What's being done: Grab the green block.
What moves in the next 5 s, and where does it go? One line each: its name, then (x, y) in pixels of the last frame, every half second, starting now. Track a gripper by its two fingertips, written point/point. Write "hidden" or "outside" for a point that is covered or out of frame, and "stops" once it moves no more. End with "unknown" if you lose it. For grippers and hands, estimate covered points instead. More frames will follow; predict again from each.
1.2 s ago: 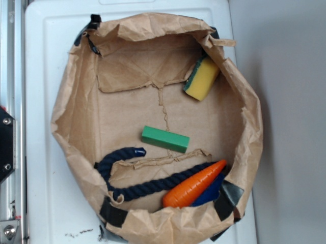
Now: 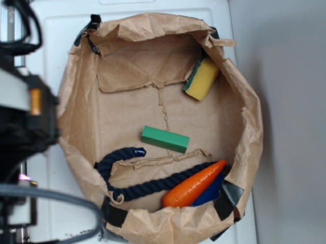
robot's right gripper: (31, 120)/(31, 204) (125, 120)/(126, 192) (140, 116)/(143, 184) (146, 113)/(148, 174) (158, 105)/(159, 156) (159, 84)/(164, 131) (155, 100)/(150, 146) (143, 106)/(137, 154) (151, 117)/(145, 163) (163, 129)/(158, 170) (165, 141)/(162, 166)

